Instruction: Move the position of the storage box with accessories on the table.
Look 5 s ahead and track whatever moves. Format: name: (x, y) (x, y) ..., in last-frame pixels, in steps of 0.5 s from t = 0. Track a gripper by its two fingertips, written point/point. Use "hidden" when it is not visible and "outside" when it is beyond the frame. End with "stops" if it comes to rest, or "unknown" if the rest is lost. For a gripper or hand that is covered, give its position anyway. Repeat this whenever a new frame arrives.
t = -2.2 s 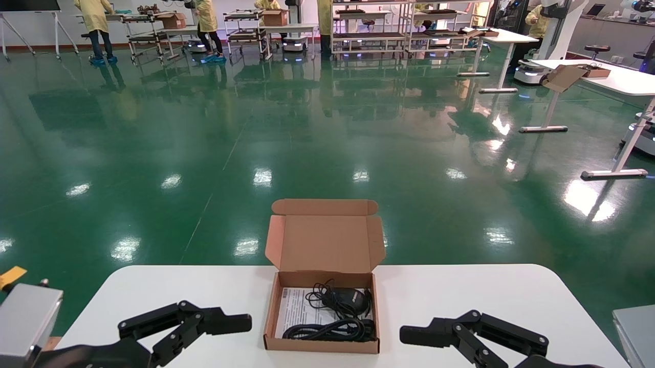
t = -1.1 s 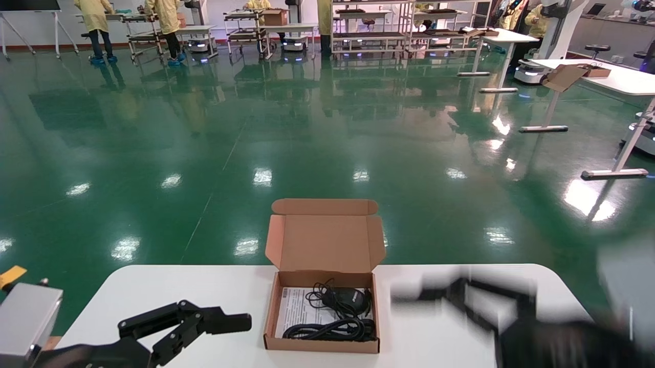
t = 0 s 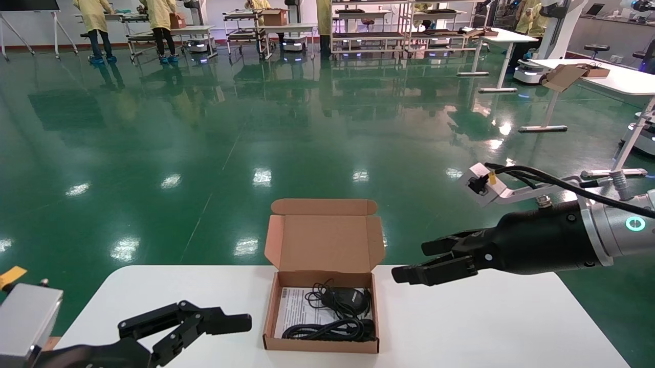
robot's right gripper: (411, 275)/(433, 255) (423, 259)/(451, 252) (398, 253)/(430, 256) (379, 269)/(412, 273) (374, 277)/(407, 278) (372, 296)/(405, 296) (373, 315)/(406, 315) (373, 321)/(406, 321) (377, 321)/(405, 321) (390, 320)/(404, 320) (413, 322)/(417, 322)

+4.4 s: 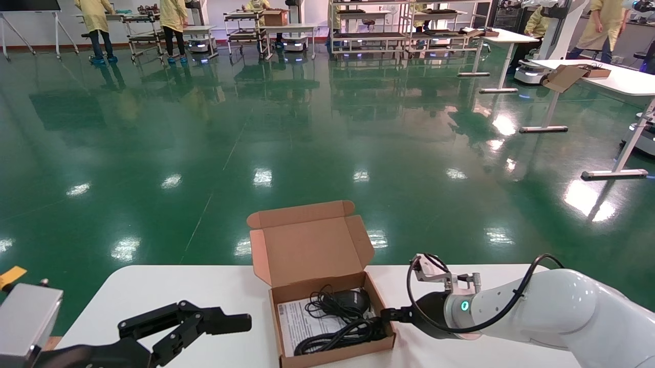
open cardboard box with accessories: (321, 286) (328, 273) (335, 259) (359, 239) (449, 193) (548, 201) (548, 258) (543, 294) (546, 301) stops
robot's right gripper: (386, 320)/(403, 320) (409, 321)/(414, 321) (415, 324)/(417, 324) (432, 278)/(433, 278) (519, 235)/(522, 235) (624, 243)/(627, 243) (640, 300)/(643, 300) (642, 339)/(645, 339) (642, 347)/(645, 347) (628, 341)/(639, 342) (598, 326)/(628, 330)

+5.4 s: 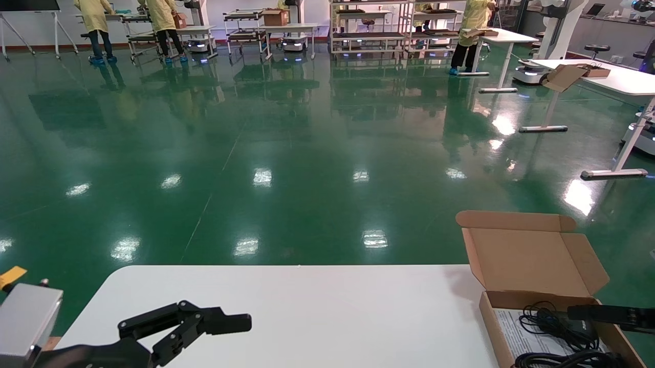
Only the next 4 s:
robot's right gripper: (581, 317)/(621, 324) (576, 316)/(620, 323) (516, 313)/(548, 312) (461, 317)/(483, 302) (428, 344)/(441, 304) outside/(416, 344) outside outside outside/(412, 367)

